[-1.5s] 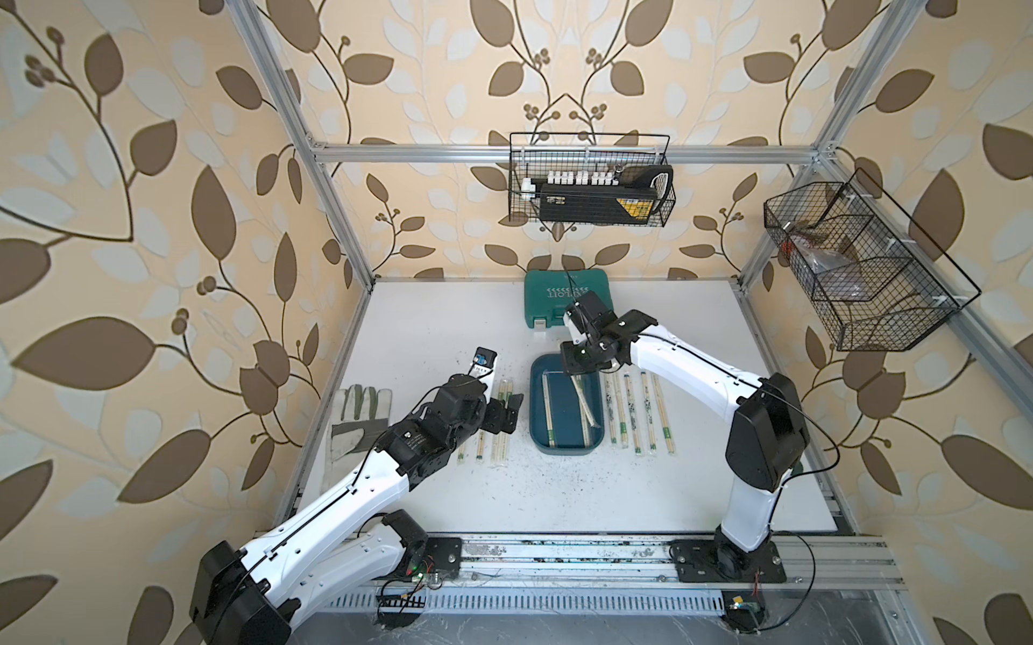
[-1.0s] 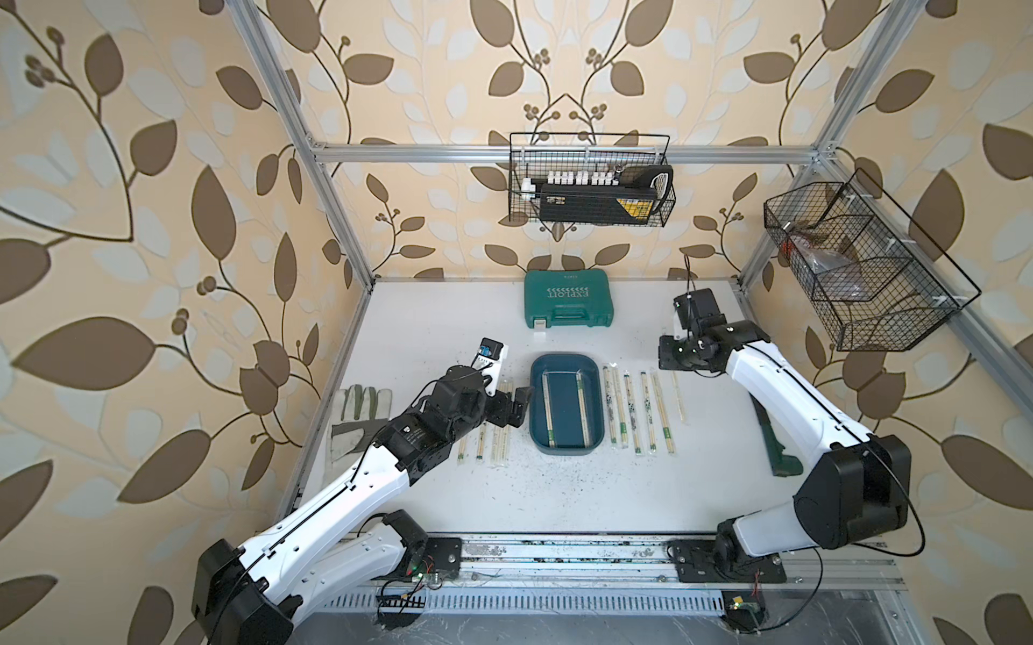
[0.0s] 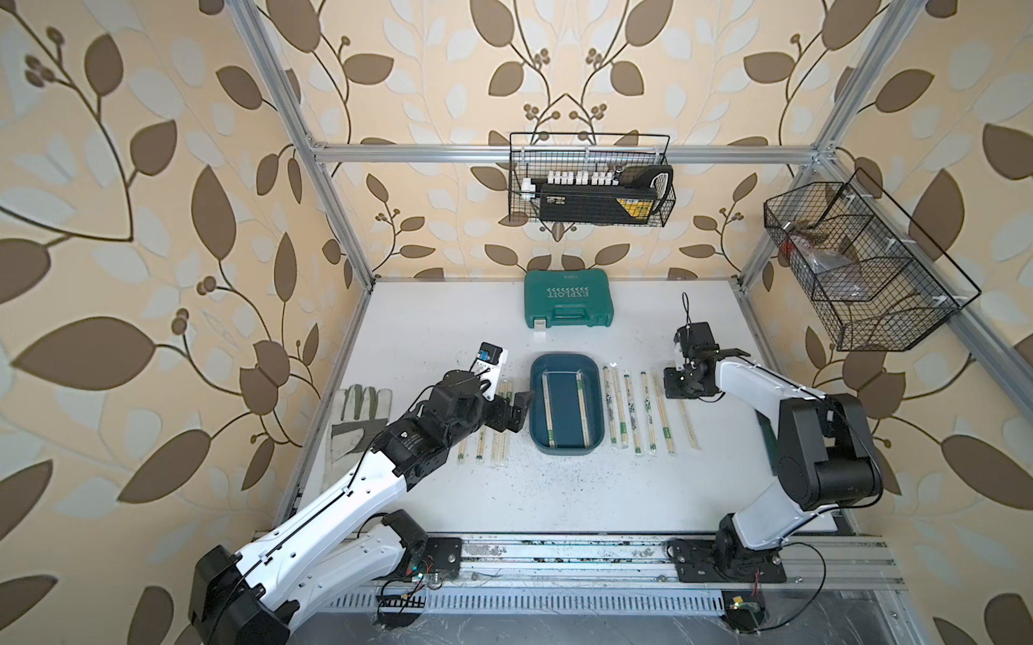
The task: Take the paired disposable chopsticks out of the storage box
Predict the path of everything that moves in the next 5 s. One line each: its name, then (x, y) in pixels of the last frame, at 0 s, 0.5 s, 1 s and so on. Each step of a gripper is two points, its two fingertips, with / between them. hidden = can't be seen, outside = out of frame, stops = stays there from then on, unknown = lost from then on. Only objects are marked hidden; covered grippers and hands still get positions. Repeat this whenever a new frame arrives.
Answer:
robot's left gripper: (494, 378)/(533, 394) (492, 379)/(531, 394) (495, 382)/(534, 397) (522, 380)/(552, 385) (559, 391)/(576, 394) (569, 393)/(588, 396) (570, 396)/(589, 399) (570, 396)/(579, 398) (567, 396)/(568, 396) (559, 391)/(574, 394) (559, 394)/(574, 398)
robot's right gripper: (676, 389)/(677, 389) (671, 392)/(676, 392) (671, 391)/(689, 392) (650, 359)/(685, 365) (629, 395)/(637, 394) (628, 416)/(645, 409) (631, 409)/(649, 402) stops

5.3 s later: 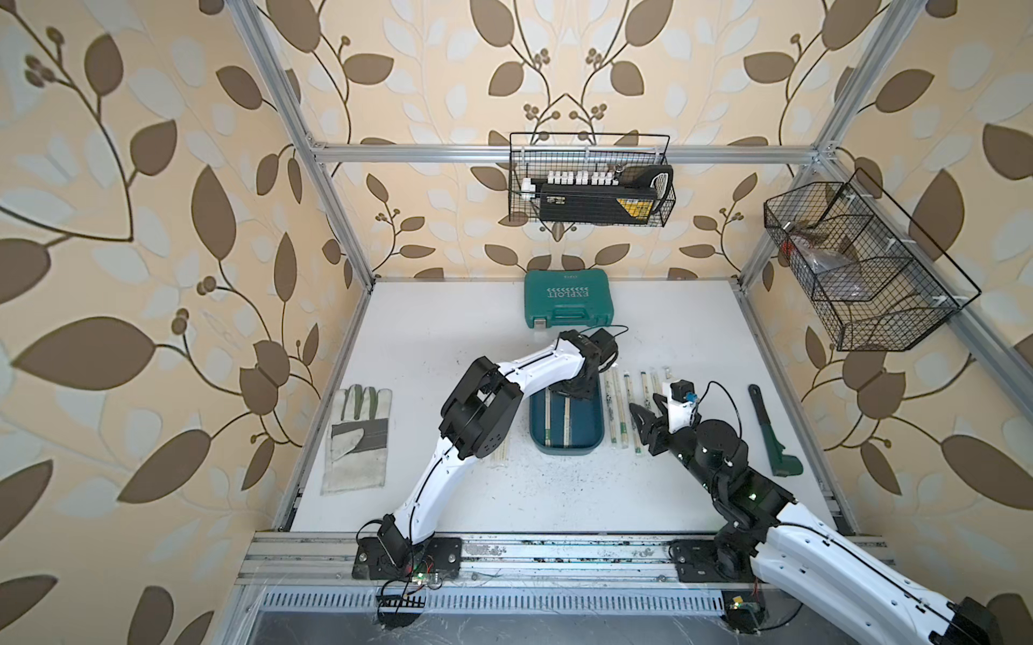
robot's left gripper: (565, 393)/(571, 394) (568, 392)/(570, 392) (569, 390)/(570, 390) (572, 386)/(574, 386) (562, 399)/(577, 403) (564, 403)/(567, 404) (563, 401)/(564, 401) (569, 379)/(570, 379) (554, 383)/(564, 385) (544, 391)/(555, 393) (552, 390)/(553, 390)

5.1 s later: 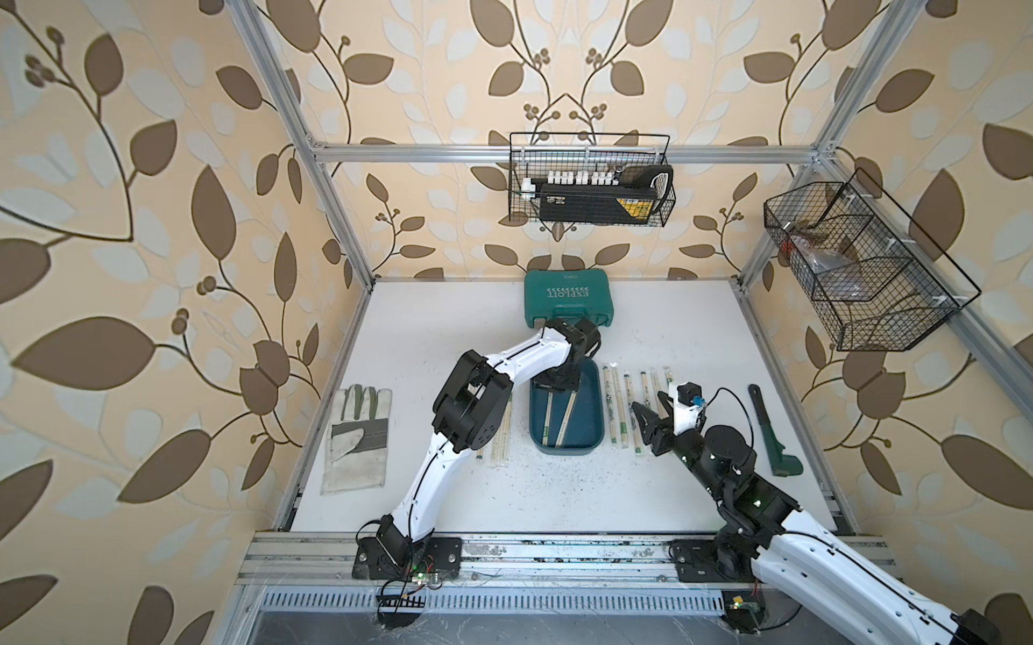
wrapped disposable chopstick pair: (549, 408) (550, 408) (549, 405) (549, 387) (547, 393) (546, 399) (546, 401) (547, 401) (549, 394) (501, 379) (472, 384)
robot's left gripper: (552, 390)/(553, 390) (552, 390)/(553, 391) (554, 379)/(554, 379) (551, 362)/(552, 363) (542, 347)/(545, 348) (541, 367)/(561, 370) (543, 373)/(561, 376) (549, 380)/(554, 381) (553, 371)/(555, 372) (525, 333)/(528, 334) (450, 389)/(453, 389)

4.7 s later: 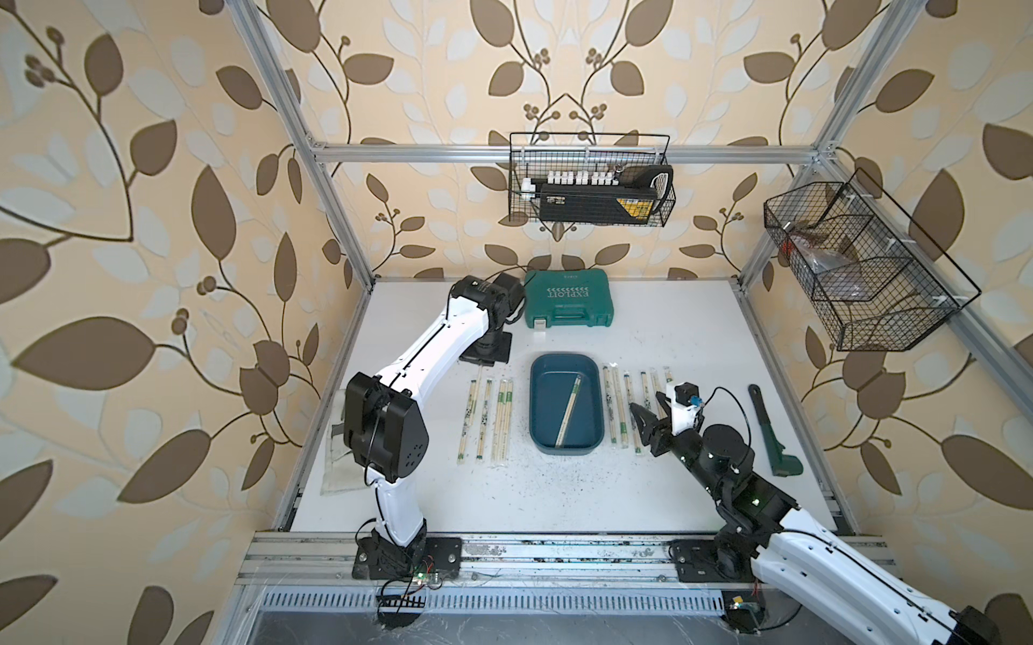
wrapped disposable chopstick pair: (479, 372) (466, 393) (453, 413) (450, 419) (450, 419) hidden (450, 419) stops
robot's left gripper: (480, 363)/(483, 363) (455, 389)/(457, 389) (453, 397)/(457, 398) (444, 398)/(458, 400) (523, 350)/(546, 355) (552, 383)/(572, 390) (557, 397)/(577, 405) (566, 398)/(571, 400) (567, 398)/(569, 398) (564, 398)/(564, 398) (560, 398)/(561, 398)

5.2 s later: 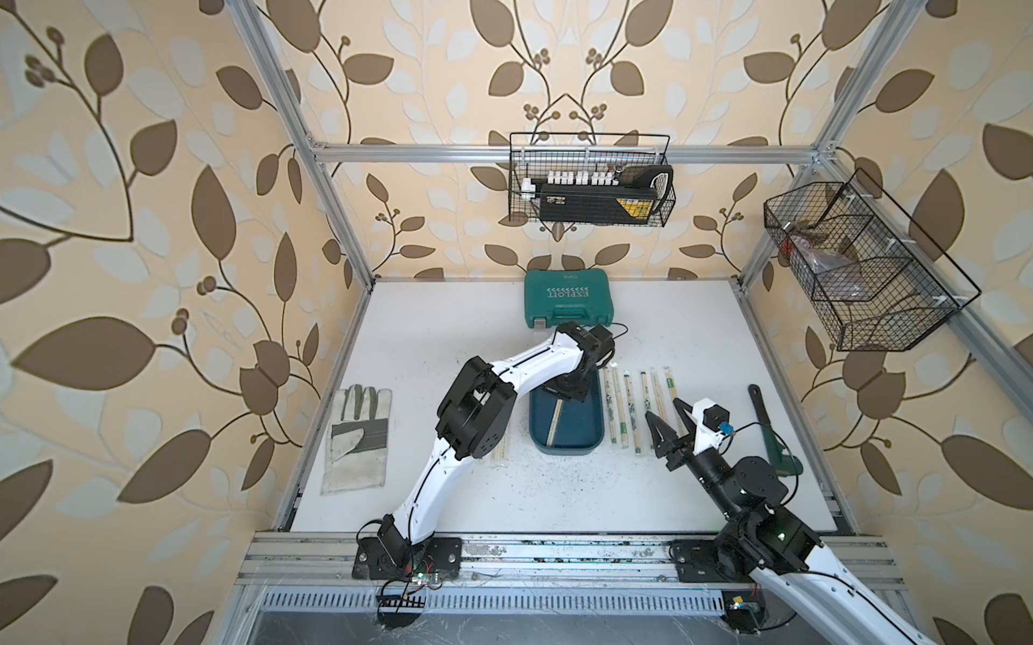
robot's left gripper: (560, 396)/(560, 397) (555, 396)/(571, 401) (561, 405)/(565, 406) (560, 401)/(561, 401) (565, 382)/(565, 382) (553, 382)/(571, 388) (549, 392)/(570, 401) (558, 394)/(558, 394) (555, 391)/(556, 392) (564, 376)/(567, 377) (548, 390)/(566, 394)

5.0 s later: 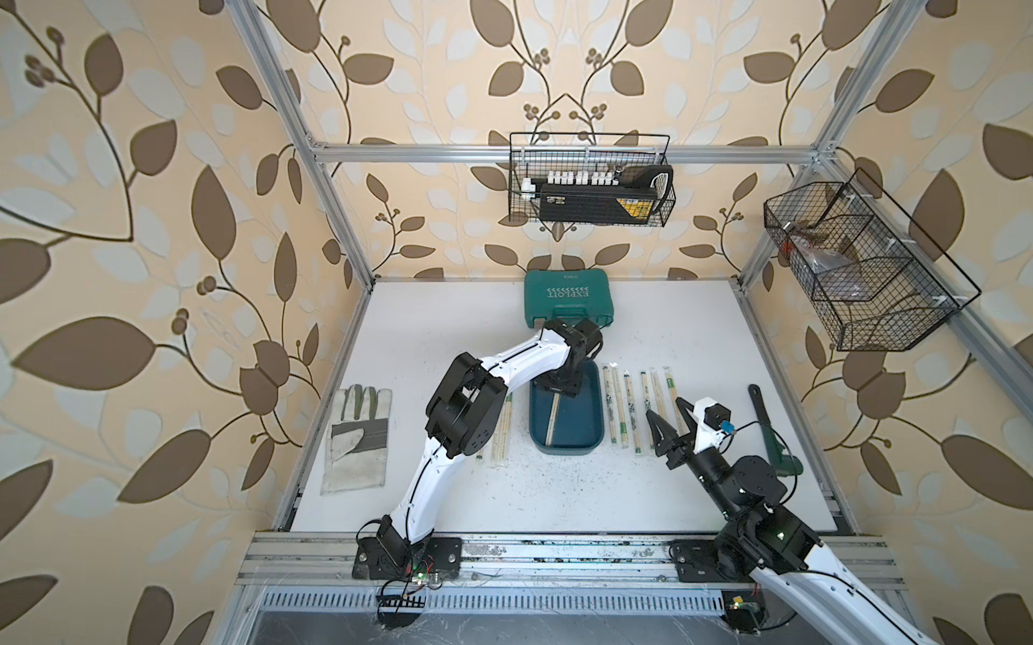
robot's left gripper: (548, 390)/(566, 394) (557, 396)/(563, 397) (563, 395)/(564, 395) (561, 389)/(562, 389) (562, 369)/(563, 369) (537, 370)/(549, 373) (468, 407)/(498, 412) (471, 409)/(502, 416) stops
robot's right gripper: (648, 412)/(675, 401) (648, 412)/(676, 401) (648, 412)/(676, 401) (648, 412)/(676, 401) (648, 412)/(675, 401) (619, 366)/(650, 359) (569, 388)/(594, 386) (554, 400)/(583, 401) (556, 403)/(575, 406) (558, 401)/(560, 401) (559, 391)/(560, 391)

